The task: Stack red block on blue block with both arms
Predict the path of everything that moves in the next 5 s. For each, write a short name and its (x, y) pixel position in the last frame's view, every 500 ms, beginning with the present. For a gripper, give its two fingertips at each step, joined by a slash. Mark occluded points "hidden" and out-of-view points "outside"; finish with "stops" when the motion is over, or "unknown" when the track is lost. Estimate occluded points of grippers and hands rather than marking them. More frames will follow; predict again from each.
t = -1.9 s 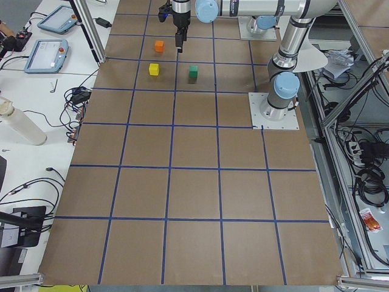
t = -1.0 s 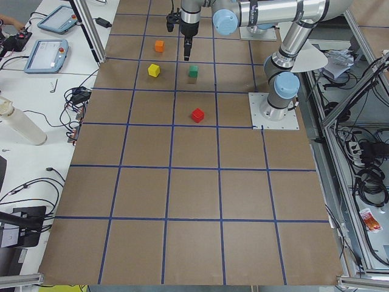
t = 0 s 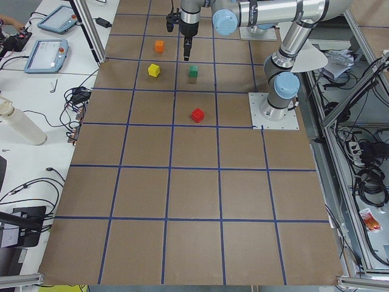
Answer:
red block: (198, 115) (198, 115) (198, 115) (198, 115) (198, 115) (198, 115) (198, 115) (198, 115) (195, 109) (187, 94) (178, 76)
robot's left gripper: (186, 61)/(188, 49) (190, 66)/(194, 54) (191, 80)/(197, 69) (194, 93)/(202, 82) (197, 108)/(204, 97) (197, 116)/(204, 105) (196, 116)/(203, 105) (196, 118)/(202, 108) (195, 115)/(199, 109) (186, 99)/(189, 93) (173, 74)/(174, 67)

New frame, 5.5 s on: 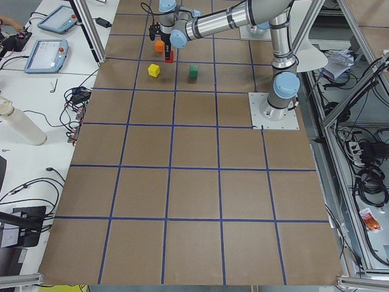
robot's left gripper: (168, 60)/(168, 54) (171, 58)/(171, 52) (170, 61)/(170, 52) (163, 56)/(165, 45) (164, 56)/(169, 44) (172, 52)/(175, 39) (175, 50)/(178, 38) stops
robot's right gripper: outside outside outside outside (176, 6)/outside (168, 28)/(167, 19) (167, 48)/(165, 39) (170, 58)/(168, 50) (173, 64)/(171, 56) (173, 65)/(171, 59) (171, 57)/(170, 52)

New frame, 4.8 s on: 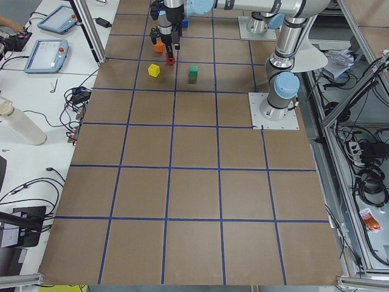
red block: (170, 59) hidden hidden hidden hidden (182, 12) (183, 13) stops
robot's right gripper: (172, 63)/(171, 58) (171, 39)/(170, 34) (172, 13)/(173, 8) (177, 5)/(176, 0) (179, 7)/(178, 3) (182, 14)/(180, 10) (183, 16)/(182, 12) stops

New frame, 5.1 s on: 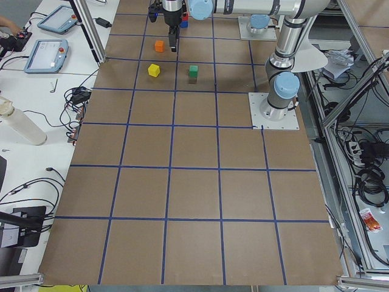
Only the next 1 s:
robot's right gripper: (185, 17)/(183, 12) (184, 10)/(182, 3) outside

